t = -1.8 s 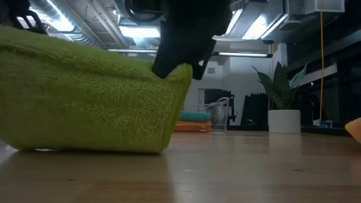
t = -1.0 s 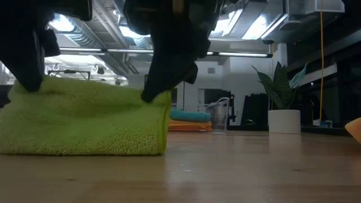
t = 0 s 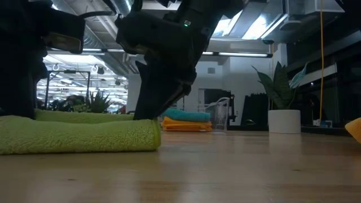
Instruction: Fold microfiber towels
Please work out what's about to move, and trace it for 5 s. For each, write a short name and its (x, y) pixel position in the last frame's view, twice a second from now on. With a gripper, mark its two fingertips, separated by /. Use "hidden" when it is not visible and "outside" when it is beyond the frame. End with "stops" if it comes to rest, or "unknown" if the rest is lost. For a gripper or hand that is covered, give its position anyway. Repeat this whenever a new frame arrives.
robot's left gripper: (30, 127)/(28, 126) (32, 127)/(24, 127) (28, 118)/(18, 117) (40, 102)/(34, 96) outside outside outside outside (63, 0)/outside stops
robot's right gripper: (137, 127)/(139, 127) (134, 127)/(143, 128) (134, 101)/(145, 105) (140, 95)/(152, 101) (133, 27)/(145, 50) outside/(125, 15) (184, 8)/(185, 47) (220, 30)/(215, 54) (225, 31)/(220, 61) (133, 27)/(139, 56) (18, 80)/(53, 92)

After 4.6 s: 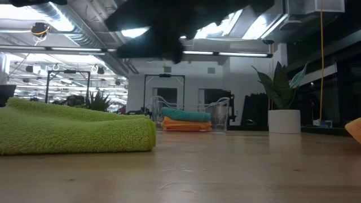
green microfiber towel: (72, 131) (72, 131) (72, 138) (72, 137) (72, 136) (72, 136) (69, 135) (78, 134) (82, 137) (79, 137) (78, 137)
robot's left gripper: (64, 1)/outside (65, 1)/outside (64, 2)/outside (65, 1)/outside outside (17, 79)/outside outside (19, 139)/(13, 149) (59, 130)/(60, 141) (19, 132)/(11, 142) (13, 145)/(4, 156)
robot's right gripper: (108, 27)/(119, 54) (4, 84)/(45, 94) outside/(42, 149) (33, 47)/(64, 61) (94, 34)/(116, 57) (121, 66)/(132, 91) (116, 89)/(128, 113) (109, 120)/(125, 137) (98, 129)/(119, 155) (89, 138)/(118, 161) (90, 138)/(120, 161)

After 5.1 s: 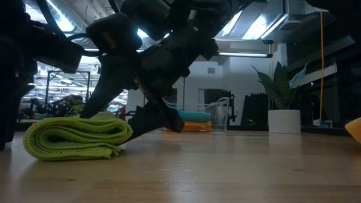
green microfiber towel: (78, 137) (77, 137) (83, 136) (90, 134) (104, 114) (125, 83) (148, 59) (181, 72) (199, 89) (198, 98) (191, 100)
robot's left gripper: (16, 145)/(8, 156) (54, 145)/(58, 150) (58, 144)/(63, 148) (59, 143)/(65, 146) (44, 140)/(48, 144) outside outside/(5, 65) (39, 85)/(56, 72) (81, 88)/(103, 76) (92, 89)/(116, 77) (95, 88)/(119, 75)
robot's right gripper: (93, 141)/(123, 162) (84, 140)/(115, 162) (76, 134)/(108, 159) (77, 136)/(101, 155) (87, 144)/(90, 146) (96, 101)/(98, 104) (145, 51)/(145, 52) (179, 65)/(179, 66) (198, 88)/(198, 88) (198, 95)/(197, 95) (194, 103)/(190, 103)

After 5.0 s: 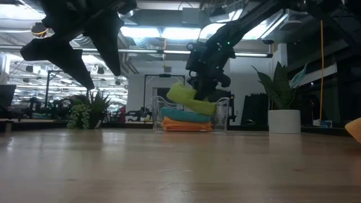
green microfiber towel: (191, 100) (190, 102) (189, 106) (189, 109) stops
orange microfiber towel: (355, 129) (355, 129) (355, 129) (355, 129) (355, 129) (355, 129) (355, 129) (355, 129) (355, 129) (351, 135) (289, 139)
robot's left gripper: (95, 88)/(119, 75) (96, 88)/(120, 74) (96, 87)/(120, 74) (96, 87)/(120, 74) (96, 87)/(120, 74) (98, 87)/(119, 75) (115, 71)/(135, 46) (132, 58)/(148, 26) (132, 58)/(149, 27) (137, 59)/(154, 30) (138, 58)/(154, 29)
robot's right gripper: (193, 103)/(191, 103) (193, 101)/(189, 100) (185, 81)/(183, 82) (181, 107)/(180, 107) (177, 91)/(177, 92) (198, 35)/(200, 43) outside (333, 20)/(333, 31) outside outside (312, 141)/(312, 150)

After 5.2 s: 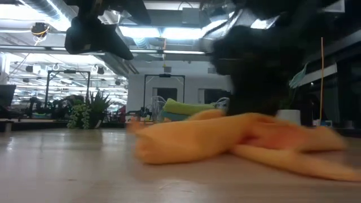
orange microfiber towel: (237, 141) (168, 136) stops
robot's left gripper: (134, 56)/(148, 24) (73, 98)/(83, 80) (77, 116)/(87, 107) (88, 124)/(99, 115) (88, 123)/(95, 117) (72, 128)/(75, 127) (92, 122)/(95, 120) (97, 120)/(103, 114) (95, 121)/(100, 116) stops
robot's right gripper: (227, 138)/(232, 143) (159, 120)/(169, 126) (166, 126)/(176, 132) (166, 126)/(176, 132) (166, 127)/(177, 132) (166, 127)/(176, 133) (166, 126)/(176, 133) (167, 126)/(177, 134) stops

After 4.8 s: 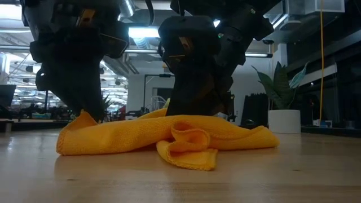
orange microfiber towel: (167, 137) (167, 138) (167, 138) (168, 138) (168, 138) (160, 117) (153, 97) (161, 63) (166, 46) (164, 56) (151, 99)
robot's left gripper: (95, 121)/(100, 115) (80, 131)/(87, 125) (84, 132)/(87, 130) (86, 130)/(86, 130) (86, 131)/(86, 131) (91, 130)/(91, 130) (87, 84)/(87, 84) outside outside outside (77, 26)/(77, 26)
robot's right gripper: (168, 125)/(178, 134) (168, 125)/(178, 134) (180, 81)/(189, 91) (251, 100)/(257, 104) (253, 136)/(262, 140) (247, 139)/(253, 142) (231, 94)/(231, 94) outside outside outside (207, 40)/(207, 40)

